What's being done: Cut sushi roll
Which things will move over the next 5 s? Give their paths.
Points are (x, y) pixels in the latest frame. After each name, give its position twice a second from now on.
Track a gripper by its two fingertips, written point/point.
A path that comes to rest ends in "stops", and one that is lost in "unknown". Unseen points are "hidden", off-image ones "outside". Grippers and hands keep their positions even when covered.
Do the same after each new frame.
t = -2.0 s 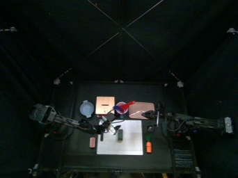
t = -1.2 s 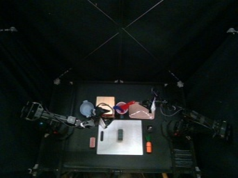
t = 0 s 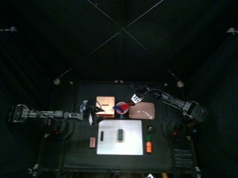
red plastic knife: (126, 106) (125, 107) (125, 104) (129, 95) (128, 110) (126, 118) (125, 120) stops
robot's left gripper: (104, 110)/(105, 118) (99, 111)/(101, 119) (99, 111)/(100, 119) (98, 109)/(99, 118) (101, 114)/(101, 123) (105, 118)/(105, 128) (106, 118)/(105, 128) (107, 114)/(106, 124) (110, 114)/(109, 123) (109, 111)/(107, 122) (106, 105)/(104, 116)
robot's right gripper: (128, 106)/(133, 102) (130, 105)/(131, 104) (130, 102)/(130, 102) (135, 97)/(135, 97) (136, 113)/(136, 112) (133, 121)/(133, 120) stops

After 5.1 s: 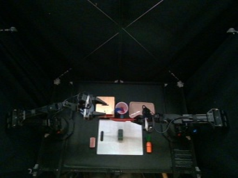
robot's left gripper: (105, 104)/(103, 114) (104, 110)/(104, 119) (104, 115)/(105, 125) (107, 117)/(108, 126) (108, 114)/(111, 122) (106, 125)/(107, 134) (108, 121)/(109, 130) (108, 116)/(110, 125) (110, 116)/(112, 125) (111, 118)/(112, 123) (112, 119)/(112, 124)

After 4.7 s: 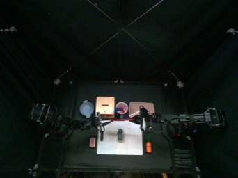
red plastic knife: (122, 120) (122, 122) (121, 123) (121, 123) (121, 123) (121, 123) (120, 127) (121, 128) (121, 130) stops
robot's left gripper: (112, 118)/(112, 123) (111, 120)/(111, 125) (111, 121)/(111, 126) (111, 121)/(111, 126) (111, 121)/(111, 126) (111, 121)/(111, 126) (112, 126)/(112, 131) (114, 130)/(114, 135) stops
robot's right gripper: (131, 122)/(131, 121) (130, 123)/(131, 122) (130, 123)/(130, 122) (130, 123)/(130, 122) (130, 123)/(130, 122) (130, 123)/(130, 123) (130, 127)/(130, 126) (130, 130)/(130, 130) (130, 131)/(130, 130) stops

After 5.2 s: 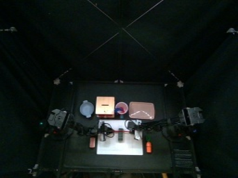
red plastic knife: (121, 132) (121, 130) (120, 132) (121, 133) (121, 135) (122, 135) (122, 136) (120, 136) (121, 137) stops
robot's left gripper: (114, 131)/(114, 135) (115, 128)/(115, 132) (114, 129)/(114, 133) (115, 132)/(115, 136) (114, 133)/(114, 138) (114, 134)/(114, 138) (114, 136)/(114, 140) (114, 135)/(114, 140) (114, 137)/(114, 142) (114, 139)/(114, 144) (113, 140)/(114, 144)
robot's right gripper: (130, 133)/(130, 132) (129, 130)/(129, 130) (129, 133)/(129, 133) (130, 134)/(130, 133) (130, 135)/(130, 134) (129, 135)/(129, 135) (130, 138)/(130, 137) (129, 137)/(129, 136) (129, 138)/(129, 137) (130, 139)/(130, 139) (130, 140)/(130, 140)

